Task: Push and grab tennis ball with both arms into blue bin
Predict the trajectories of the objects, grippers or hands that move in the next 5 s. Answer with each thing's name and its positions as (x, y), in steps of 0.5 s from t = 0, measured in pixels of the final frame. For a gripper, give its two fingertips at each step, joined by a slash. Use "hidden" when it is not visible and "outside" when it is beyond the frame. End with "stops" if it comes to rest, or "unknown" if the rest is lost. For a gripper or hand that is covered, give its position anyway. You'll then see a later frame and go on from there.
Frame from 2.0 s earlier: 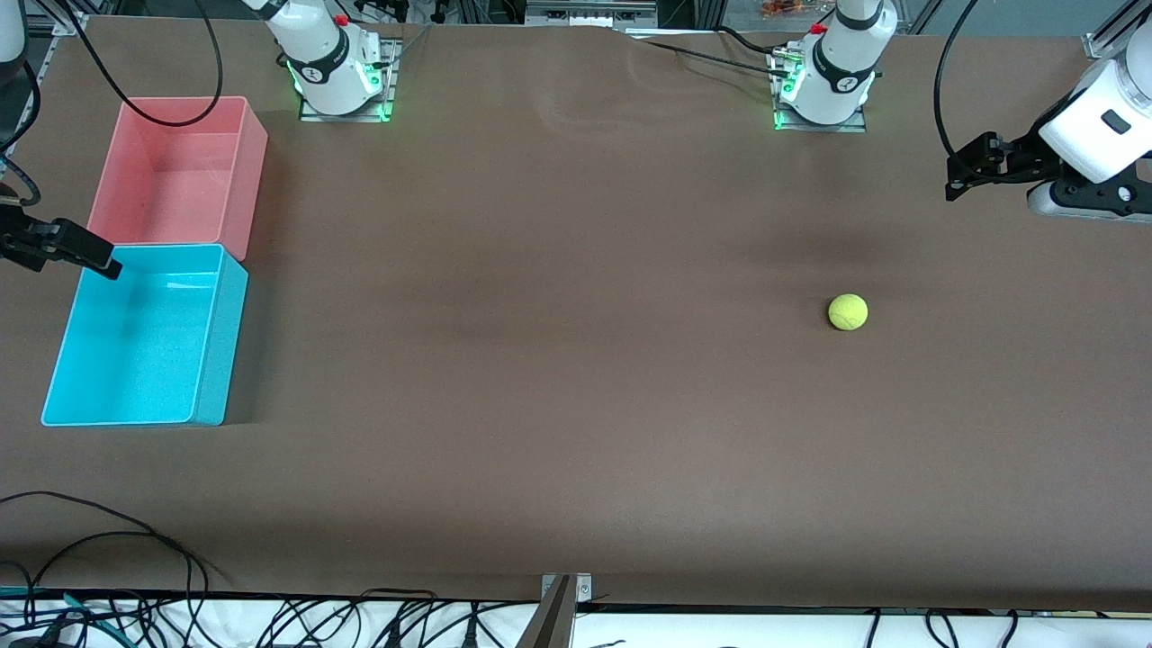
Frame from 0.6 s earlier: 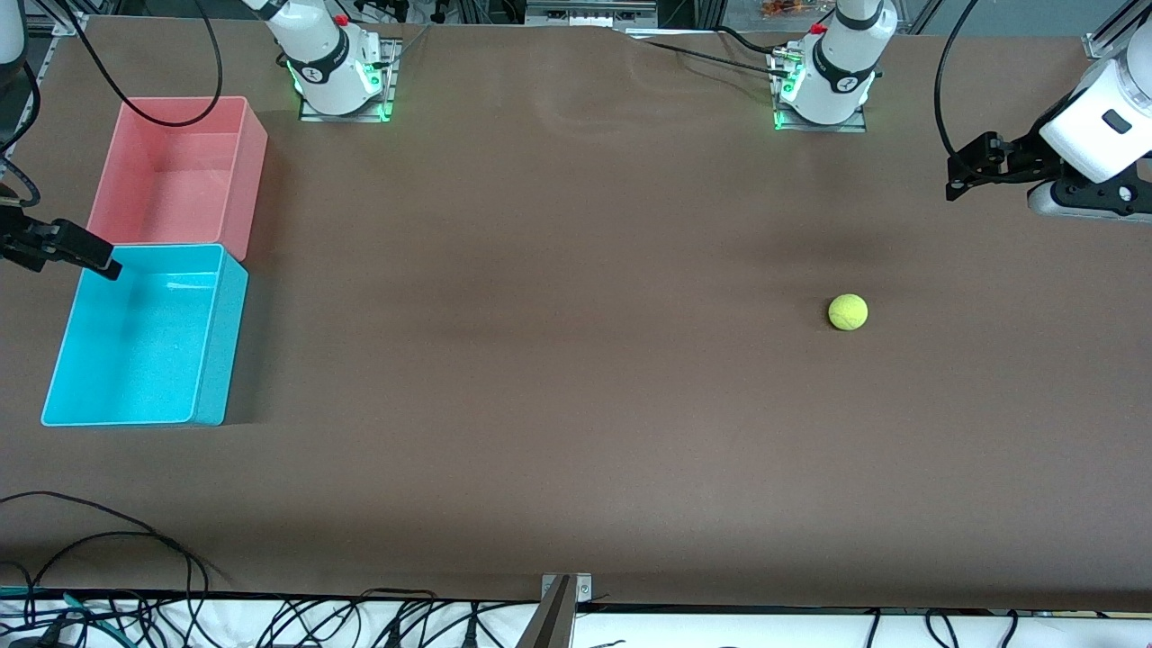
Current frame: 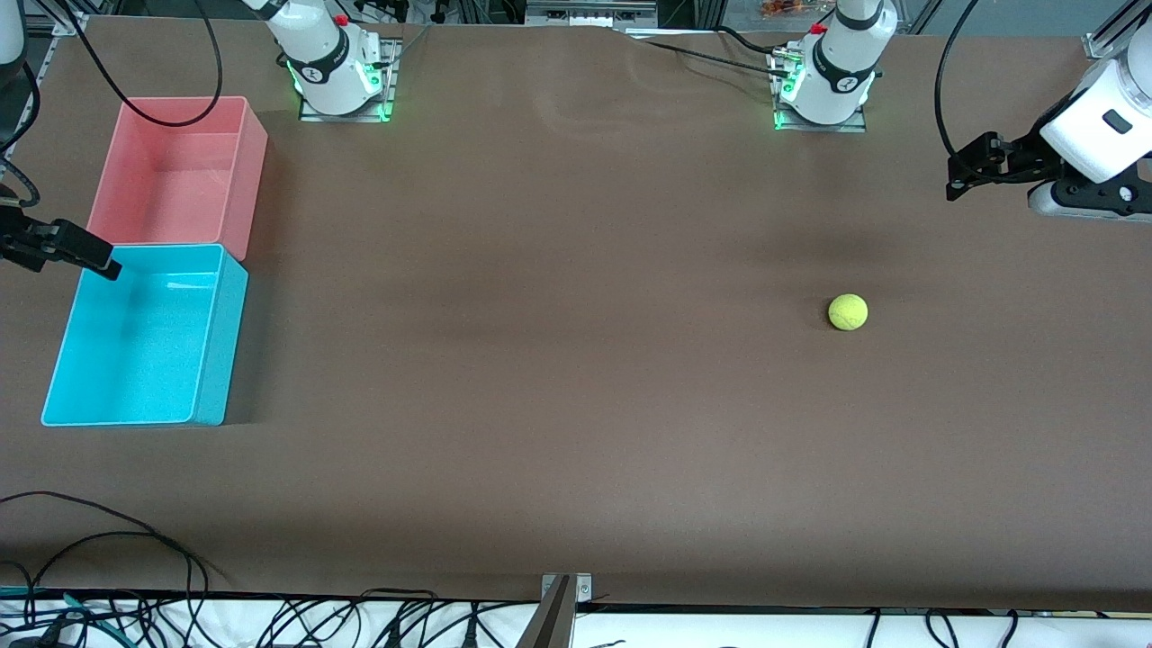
robot's left gripper: (953, 192)/(1026, 198) (953, 191)/(1026, 197) (953, 190)/(1027, 196) (951, 189)/(1023, 195) (938, 197)/(1007, 202) (922, 221)/(987, 225) (907, 241)/(967, 244) (876, 269)/(931, 272) (860, 283)/(912, 286) (847, 286)/(897, 283) (834, 298)/(881, 295)

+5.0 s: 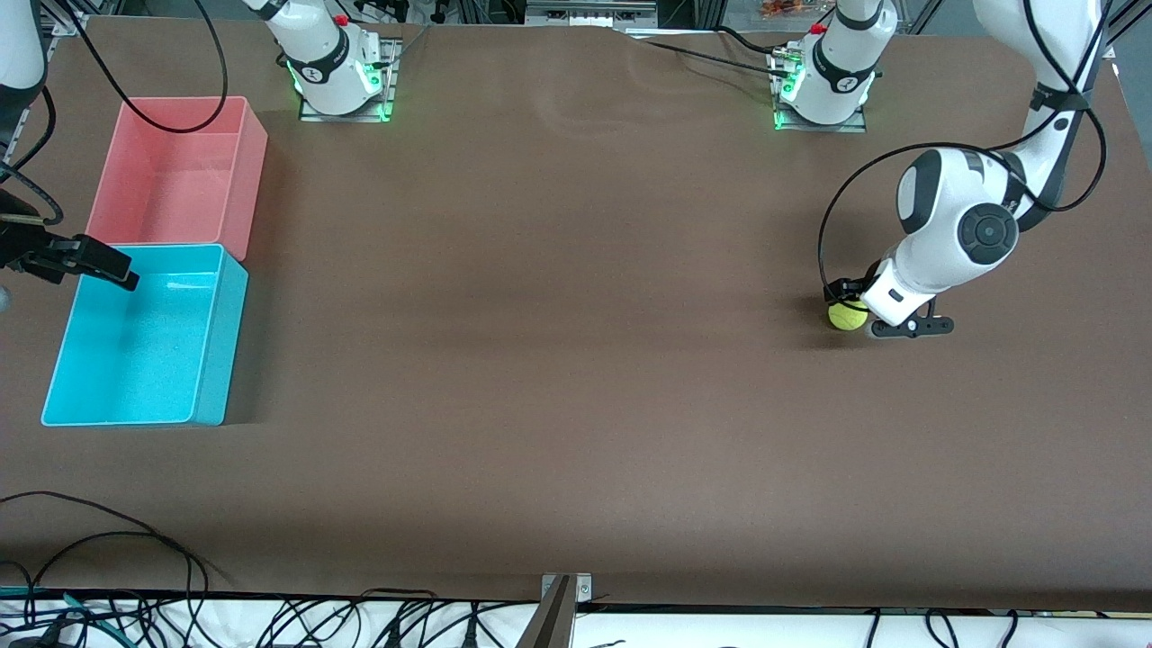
yellow tennis ball: (848, 311) (848, 311) (848, 311) (848, 311) (848, 311) (848, 311) (848, 311) (848, 311) (848, 311) (837, 313) (814, 317)
robot's left gripper: (833, 298)/(881, 295) (825, 304)/(870, 302) (823, 304)/(869, 301) (824, 306)/(869, 303) (838, 288)/(880, 287) (867, 280)/(872, 281) (885, 295)/(885, 295) (891, 315)/(891, 315) (888, 314)/(888, 314) (883, 309)/(883, 310) (859, 312)/(860, 313)

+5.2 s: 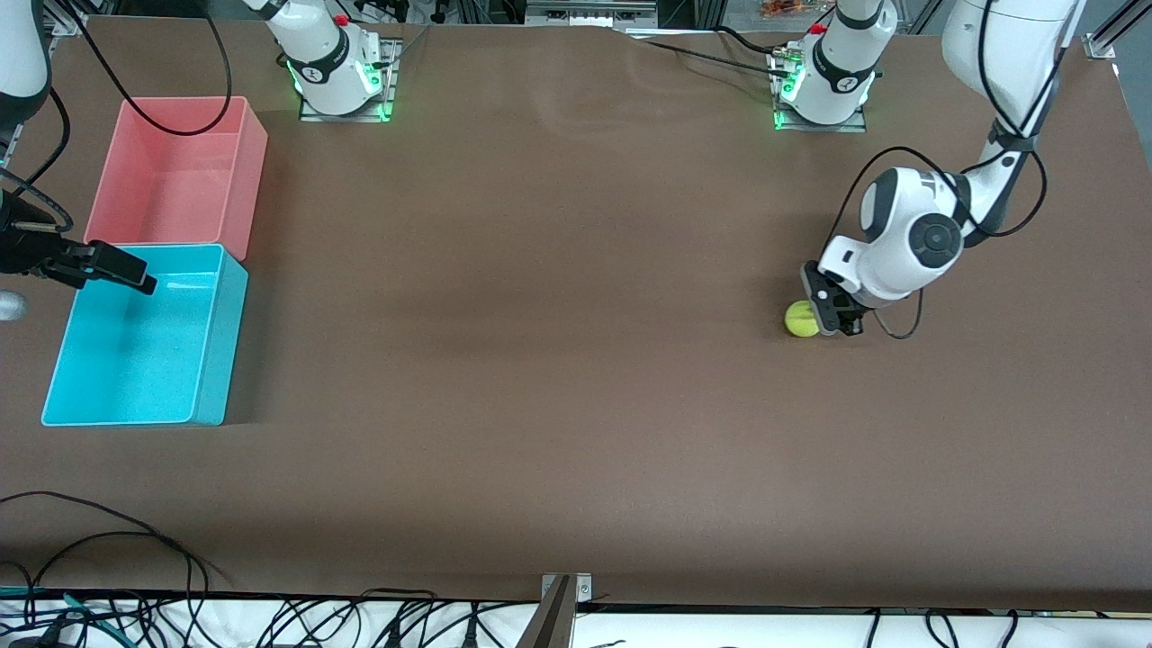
yellow tennis ball: (805, 319) (734, 327) (663, 336) (603, 345) (573, 356) (556, 368) (539, 379) stops
robot's left gripper: (828, 313)/(828, 313) (828, 315)/(828, 315) (836, 314)/(836, 315) (840, 316)/(840, 316) (858, 322)/(859, 323) (909, 313)/(909, 313) (941, 273)/(941, 274) (969, 244)/(969, 244) (1005, 199)/(1010, 203) (1015, 167)/(1023, 170) (993, 159)/(1016, 162)
robot's right gripper: (86, 282)/(149, 287) (94, 284)/(156, 289) (110, 287)/(172, 286) (183, 298)/(239, 290) (237, 327)/(290, 315) (317, 356)/(367, 345) (365, 360)/(413, 349) (436, 363)/(483, 353) (478, 371)/(524, 363) (515, 374)/(560, 366) (520, 380)/(565, 371)

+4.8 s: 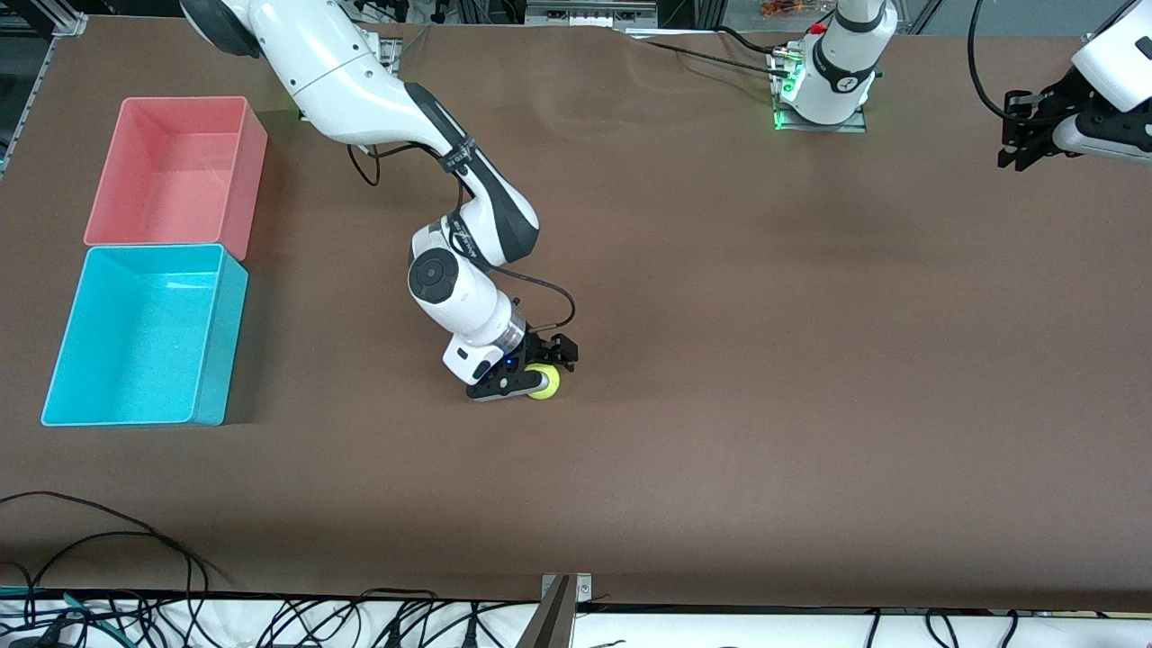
yellow tennis ball: (540, 380) (538, 383) (535, 385) (519, 384) (481, 376) (394, 357) (269, 329) (182, 306) (145, 301) (133, 304) (139, 308)
robot's left gripper: (1001, 160)/(1016, 163) (983, 159)/(1014, 162) (971, 154)/(1035, 159) (969, 153)/(1041, 159) (937, 190)/(1004, 198) (932, 194)/(999, 203) (934, 196)/(1001, 204) (960, 198)/(1028, 203) stops
robot's right gripper: (524, 376)/(570, 367) (517, 382)/(562, 372) (522, 385)/(553, 378) (515, 387)/(546, 380) (468, 374)/(502, 368) (378, 351)/(414, 346) (249, 324)/(288, 315) (165, 305)/(201, 293) (118, 299)/(151, 284) (117, 309)/(147, 291) (126, 316)/(154, 296)

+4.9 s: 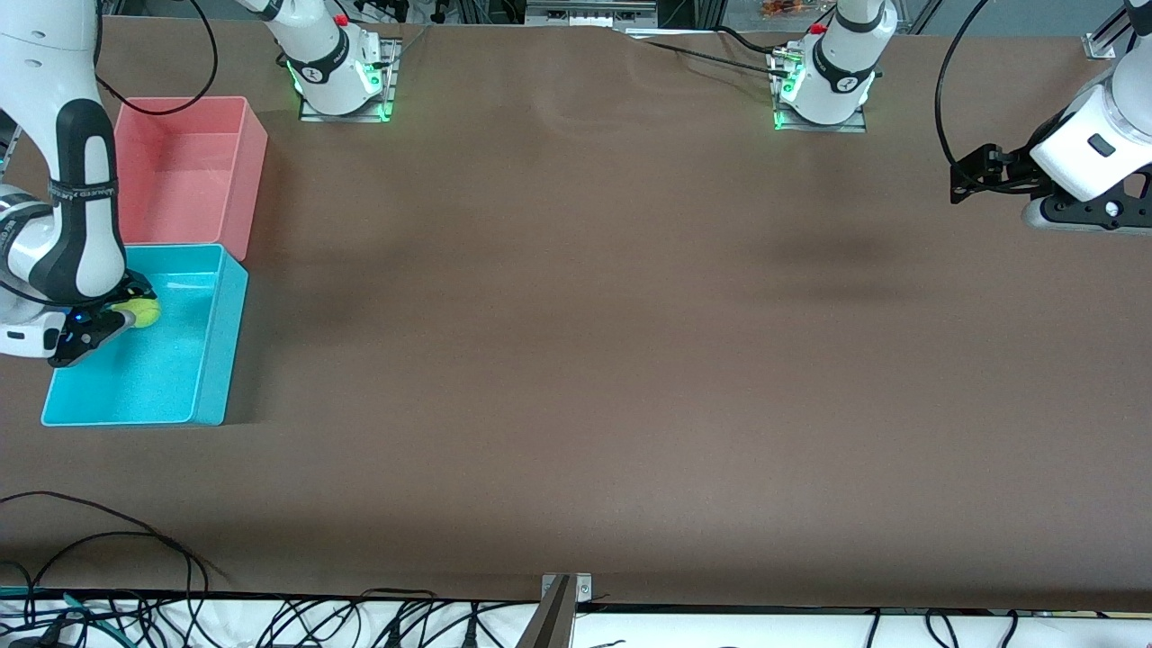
robot's right gripper: (123, 315)/(151, 295) (136, 317)/(162, 297) (137, 312)/(161, 291) (141, 307)/(164, 287) (137, 310)/(168, 281) (129, 314)/(162, 282) (114, 324)/(147, 289) (90, 340)/(131, 307) (66, 348)/(117, 318) (62, 338)/(121, 327) (61, 338)/(123, 333)

